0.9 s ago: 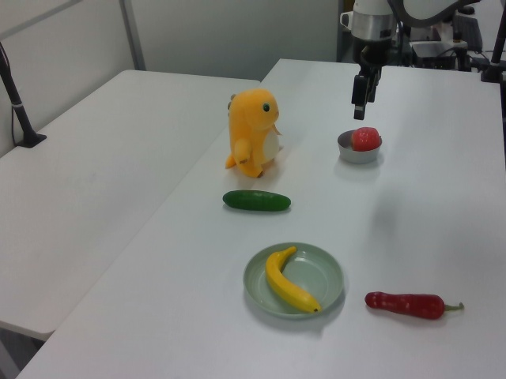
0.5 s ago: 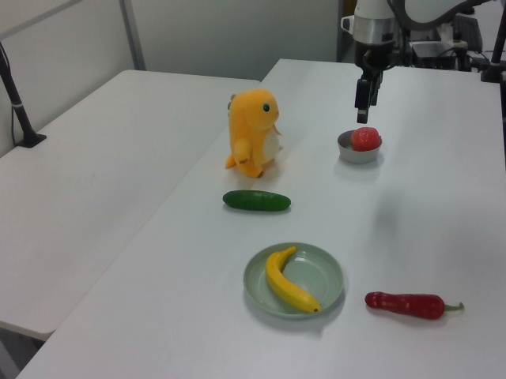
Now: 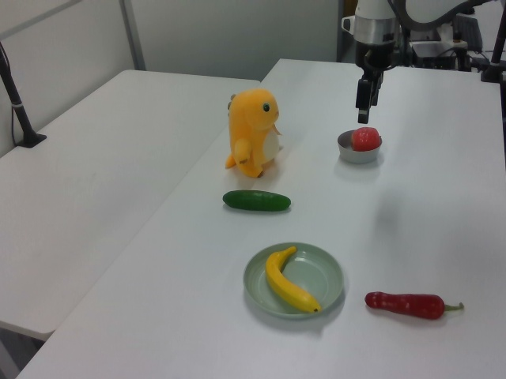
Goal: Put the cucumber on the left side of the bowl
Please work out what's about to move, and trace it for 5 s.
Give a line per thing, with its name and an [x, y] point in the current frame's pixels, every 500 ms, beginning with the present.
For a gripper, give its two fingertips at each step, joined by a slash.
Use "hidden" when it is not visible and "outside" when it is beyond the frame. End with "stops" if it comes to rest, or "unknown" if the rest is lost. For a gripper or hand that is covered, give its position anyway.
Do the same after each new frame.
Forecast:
green cucumber: [257, 201] [257, 201] [257, 201] [257, 201] [257, 201] [257, 201] [257, 199] [257, 195] [265, 171] [320, 161] [354, 152]
gripper: [372, 106]/[363, 123] [373, 110]/[365, 126] [353, 114]/[345, 131] [300, 139]/[292, 156] [272, 168]/[266, 189] [270, 171]/[264, 193] [263, 182]/[257, 205] [261, 191]/[258, 204] [270, 167]/[267, 179] [329, 154]/[328, 166] [358, 148]/[356, 160]

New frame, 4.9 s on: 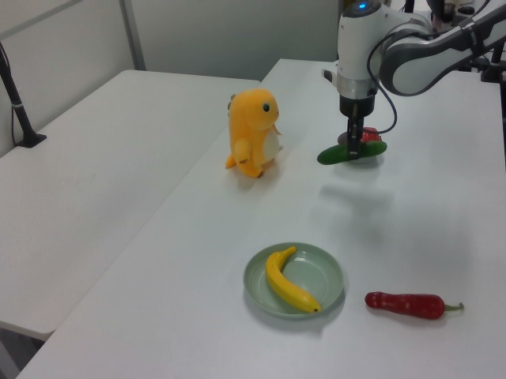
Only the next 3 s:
green cucumber: [352, 152] [360, 152] [363, 158] [361, 172] stops
gripper: [354, 146]/[353, 158] [363, 147]/[361, 158] [365, 152]/[363, 164] [365, 147]/[362, 165] [359, 127]/[352, 147] [365, 103]/[354, 118] [372, 101]/[357, 116]

